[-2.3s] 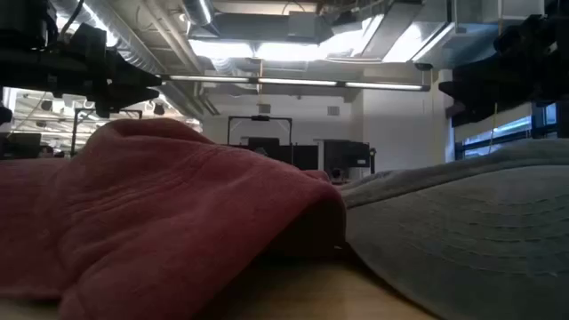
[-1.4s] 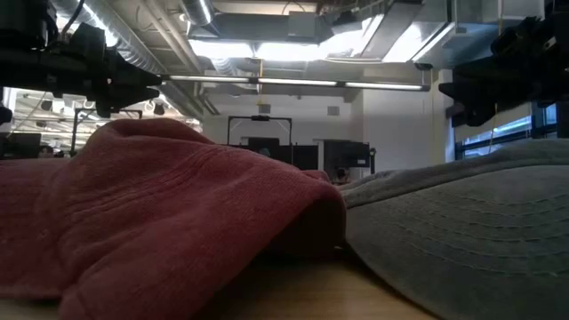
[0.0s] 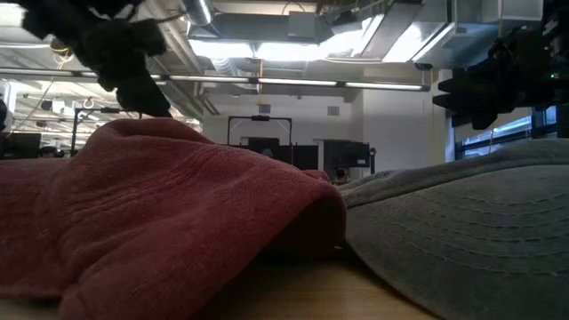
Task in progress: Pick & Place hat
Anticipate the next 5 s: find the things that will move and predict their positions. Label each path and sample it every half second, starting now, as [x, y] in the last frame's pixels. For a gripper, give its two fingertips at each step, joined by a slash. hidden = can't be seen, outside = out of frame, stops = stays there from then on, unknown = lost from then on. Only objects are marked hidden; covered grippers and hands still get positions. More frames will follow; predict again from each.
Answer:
gray baseball cap: hidden hidden hidden hidden [166, 111] [152, 101] hidden hidden hidden hidden hidden
robot's left gripper: [172, 121]/[169, 111] [189, 158]/[193, 154] [161, 195]/[168, 191] [175, 147]/[175, 147] [189, 78]/[189, 78] [166, 86]/[166, 86] [151, 130]/[151, 130] [164, 145]/[164, 145] [170, 150]/[167, 151] [166, 148]/[159, 152] [156, 148]/[160, 152]

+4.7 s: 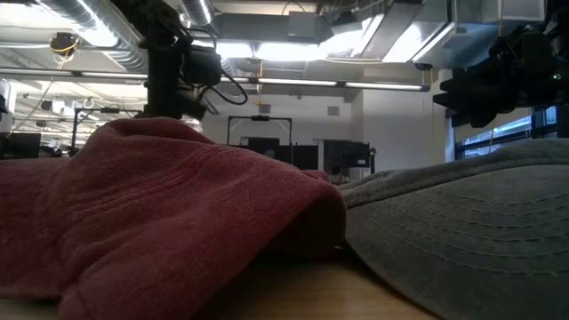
robot's left gripper: [165, 154]/[162, 158] [167, 147]/[173, 150] [162, 146]/[170, 148] [162, 158]/[171, 160] [171, 167]/[175, 167] [179, 157]/[180, 157] [184, 124]/[185, 124] [177, 149]/[178, 149] [172, 159]/[175, 160] [168, 146]/[181, 150] [208, 98]/[221, 92]

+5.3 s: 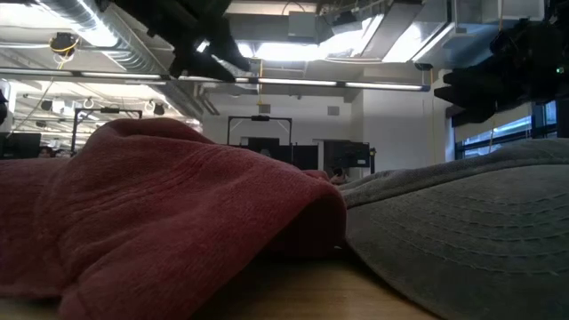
gray baseball cap: hidden hidden hidden hidden hidden [476, 163] [428, 115] [381, 82] [365, 79] [353, 83] [302, 98]
robot's left gripper: [237, 81]/[249, 70] [247, 75]/[259, 62] [254, 82]/[267, 70] [255, 82]/[267, 70] [255, 82]/[267, 70] [255, 81]/[268, 68] [275, 54]/[286, 33] [322, 42]/[332, 20] [328, 55]/[338, 38] [333, 33]/[333, 33] [308, 55]/[308, 55]
robot's right gripper: [445, 87]/[436, 98] [453, 97]/[446, 110] [514, 135]/[508, 150] [517, 148]/[502, 167] [509, 188]/[500, 191] [497, 197]/[496, 197] [413, 96]/[413, 96] [366, 59]/[366, 59] [359, 53]/[359, 54] [356, 58]/[356, 59] [388, 92]/[389, 92]

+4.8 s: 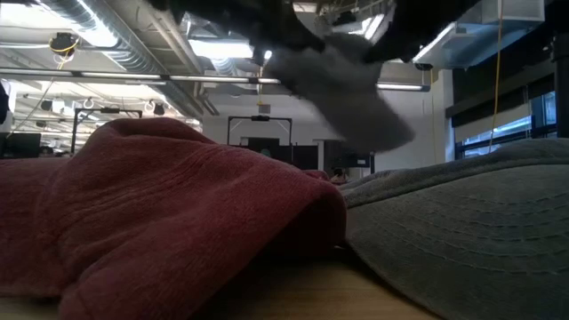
gray baseball cap: [340, 91] [254, 103] [202, 95] [162, 108] [160, 133] [161, 144] [161, 149] stops
robot's left gripper: [323, 49]/[323, 49] [276, 41]/[276, 41] [214, 53]/[214, 53] [181, 73]/[181, 73] [176, 110]/[176, 110] [170, 124]/[169, 124] [175, 127]/[173, 127] [173, 120]/[167, 125] [165, 126]/[156, 130] [166, 111]/[158, 115] [165, 125]/[164, 127]
robot's right gripper: [364, 63]/[363, 67] [413, 106]/[415, 104] [424, 138]/[427, 136] [413, 132]/[417, 131] stops

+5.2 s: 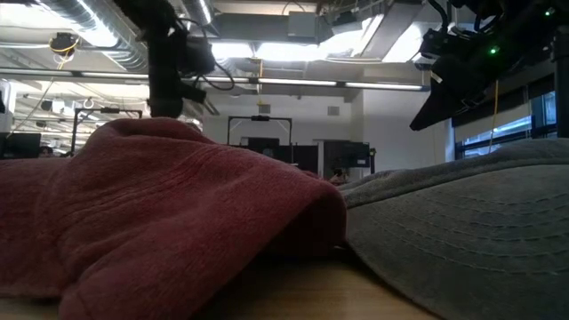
red baseball cap: [286, 185] [286, 185] [286, 185] [286, 185] [286, 185] [286, 185] [286, 185] [286, 185] [291, 167] [296, 146] [311, 103]
robot's left gripper: [167, 141]/[167, 144] [169, 130]/[171, 133] [209, 79]/[213, 73] [243, 42]/[243, 32] [242, 42]/[240, 31] [263, 60]/[261, 50] [265, 58]/[264, 48] [264, 63]/[262, 52] [264, 63]/[262, 52] [264, 63]/[262, 52] [281, 59]/[283, 43]
robot's right gripper: [412, 131]/[416, 131] [412, 131]/[416, 131] [410, 130]/[414, 130] [379, 113]/[379, 114] [347, 145]/[352, 150] [340, 170]/[349, 177] [332, 190]/[341, 198] [317, 187]/[325, 198] [305, 193]/[311, 203] [302, 179]/[302, 180] [349, 109]/[349, 110]

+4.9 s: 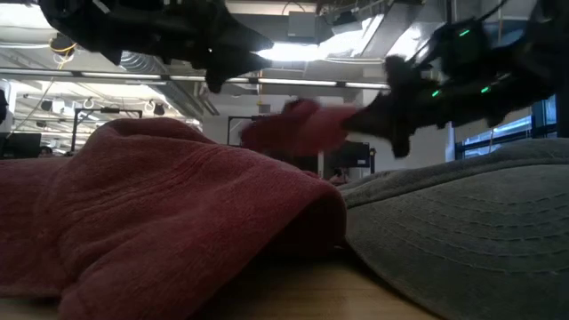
red baseball cap: [300, 128] [334, 37] [340, 5] [338, 0] [338, 0] [338, 1] [345, 5] [345, 25] [356, 63] [382, 108] [392, 98]
robot's left gripper: [272, 62]/[273, 47] [307, 41]/[310, 22] [334, 19]/[337, 3] [338, 21]/[341, 4] [335, 10]/outside outside outside [340, 43]/[340, 43] [332, 107]/[331, 106] [348, 135]/[348, 135] [356, 127]/[356, 127]
robot's right gripper: [340, 129]/[341, 130] [365, 30]/[365, 32] [365, 17]/[365, 18] outside outside outside/[371, 2] [368, 21]/[365, 30] [393, 79]/[388, 94] [420, 36]/[413, 53] [398, 23]/[385, 40] [397, 37]/[379, 59]

